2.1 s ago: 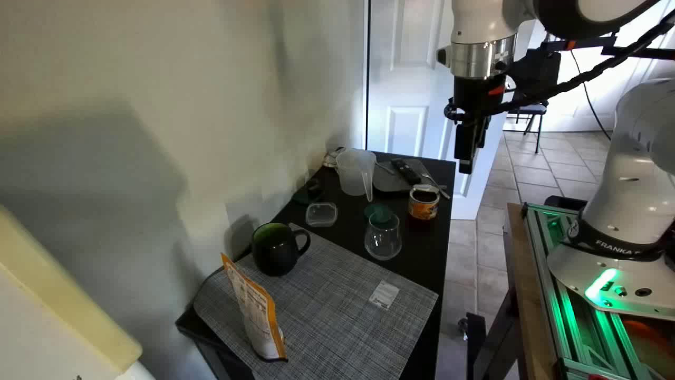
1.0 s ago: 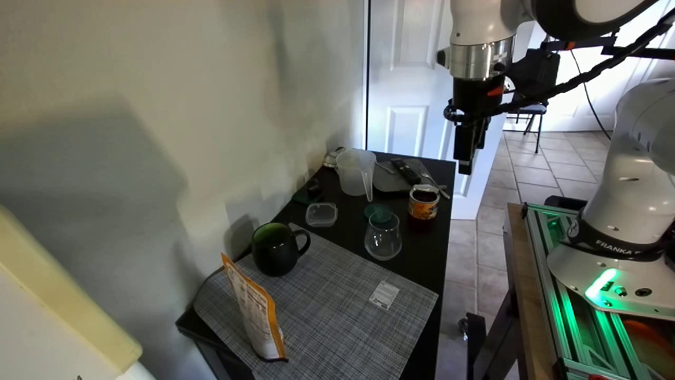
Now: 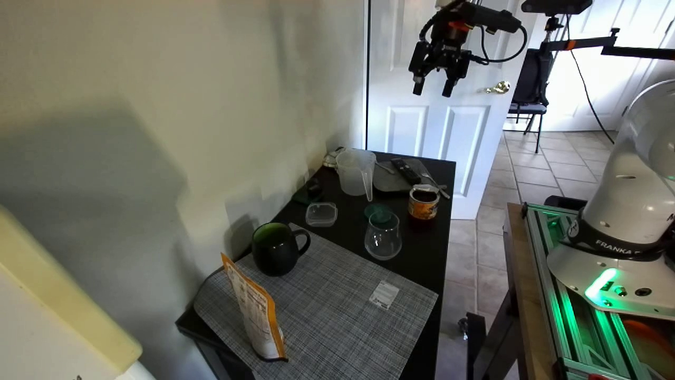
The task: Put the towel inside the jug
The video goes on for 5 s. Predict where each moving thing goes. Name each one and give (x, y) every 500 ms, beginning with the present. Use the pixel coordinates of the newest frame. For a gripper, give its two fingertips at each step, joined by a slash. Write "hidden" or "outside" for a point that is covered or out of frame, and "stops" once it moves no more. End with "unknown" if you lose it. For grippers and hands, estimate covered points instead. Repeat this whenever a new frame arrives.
checkered towel: (339, 159) (339, 159) (339, 159) (339, 159) (339, 159) (339, 159) (339, 159) (339, 159) (339, 159) (340, 158) (348, 148)
gripper: (445, 97)/(418, 96) (445, 80)/(420, 83) (442, 79)/(417, 83) (423, 87)/(398, 92) (398, 107)/(377, 115) (396, 110)/(374, 118) (377, 130)/(357, 136) (361, 147)/(342, 152) (355, 156)/(346, 158) (354, 156)/(352, 157) (360, 142)/(358, 142)

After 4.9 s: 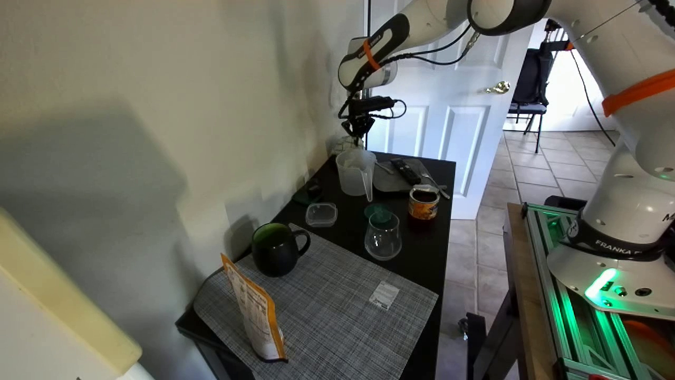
checkered towel: (347, 151) (356, 132) (368, 116) (365, 119) (363, 140) (360, 153) (355, 156) (354, 161) stops
gripper: (359, 144)/(357, 145) (366, 125)/(364, 126) (381, 109)/(379, 111) (379, 109)/(377, 111) (377, 129)/(375, 130) (374, 143)/(373, 145) (368, 149)/(368, 150) (363, 162)/(363, 164) (362, 170)/(361, 172) (363, 160)/(361, 170) (364, 156)/(362, 165)

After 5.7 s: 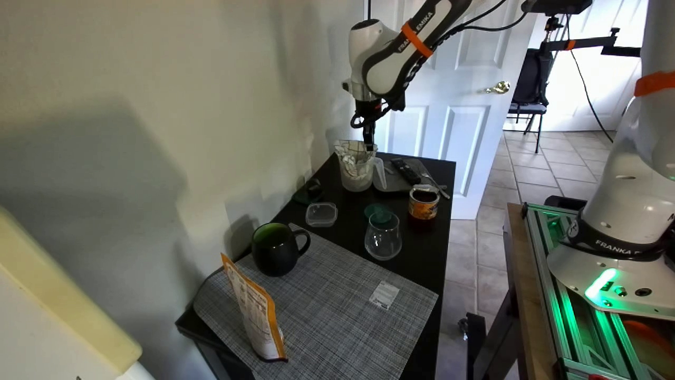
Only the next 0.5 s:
gripper: (371, 144)/(370, 150) (379, 126)/(383, 145)

